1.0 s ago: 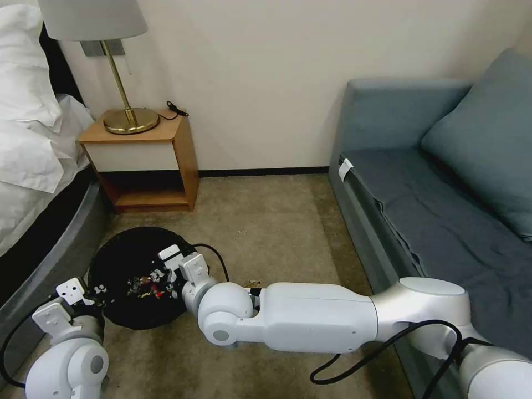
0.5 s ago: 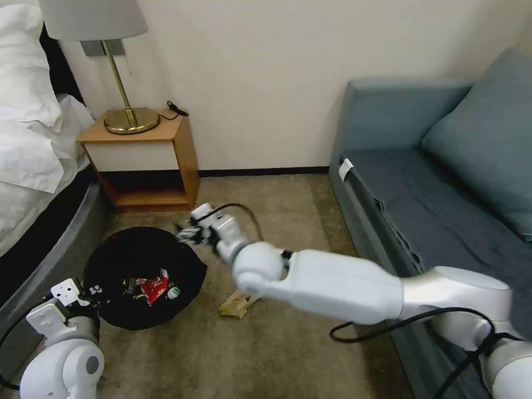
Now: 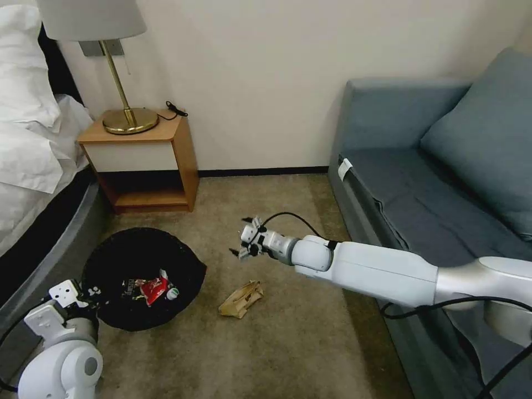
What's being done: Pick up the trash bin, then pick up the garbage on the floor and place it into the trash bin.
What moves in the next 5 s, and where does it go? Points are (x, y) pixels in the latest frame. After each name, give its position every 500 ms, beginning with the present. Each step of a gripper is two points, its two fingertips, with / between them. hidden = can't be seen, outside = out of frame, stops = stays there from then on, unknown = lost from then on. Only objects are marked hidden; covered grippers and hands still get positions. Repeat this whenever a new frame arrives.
crumpled brown paper bag: (241, 300) (241, 300) (241, 300) (241, 300) (241, 300) (239, 299) (238, 281) (231, 235) (152, 223) (116, 264) (129, 260)
robot's right gripper: (244, 221)/(231, 249) (233, 258)/(237, 287) (243, 276)/(249, 303) (242, 284)/(249, 311) (243, 293)/(247, 310) (244, 299)/(245, 302) (239, 284)/(239, 285) (242, 221)/(242, 222) (139, 230)/(139, 231) (128, 272)/(128, 272) (141, 263)/(131, 279)

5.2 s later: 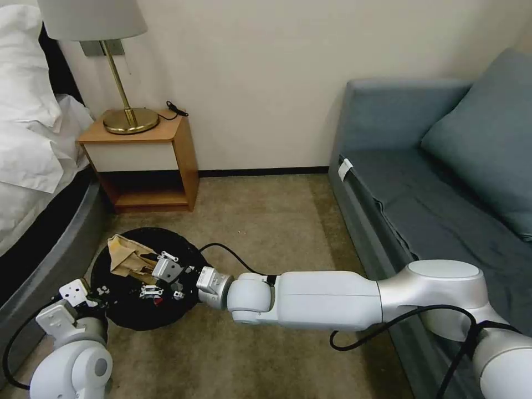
trash bin with black liner: (149, 279) (151, 279) (152, 279) (161, 288) (171, 302) (174, 306) stops
crumpled brown paper bag: (135, 259) (143, 257) (142, 283) (156, 293) (171, 307) (174, 310) stops
red snack wrapper: (158, 290) (160, 290) (162, 290) (174, 298) (186, 308) (189, 310) stops
robot's left gripper: (101, 285)/(102, 284) (103, 285)/(104, 284) (104, 285)/(105, 284) (114, 298)/(115, 297) (129, 320)/(130, 319) (123, 315)/(132, 308) (104, 273)/(134, 261) (118, 248)/(158, 243) (127, 245)/(168, 242) (130, 246)/(172, 245) (129, 248)/(172, 248)
robot's right gripper: (145, 256)/(130, 283) (154, 253)/(138, 295) (155, 247)/(143, 288) (173, 200)/(153, 238) (215, 183)/(194, 216) (239, 173)/(215, 204) (285, 167)/(253, 187) (399, 166)/(353, 168) (419, 209)/(368, 206) (394, 231)/(346, 231) (386, 240)/(340, 241)

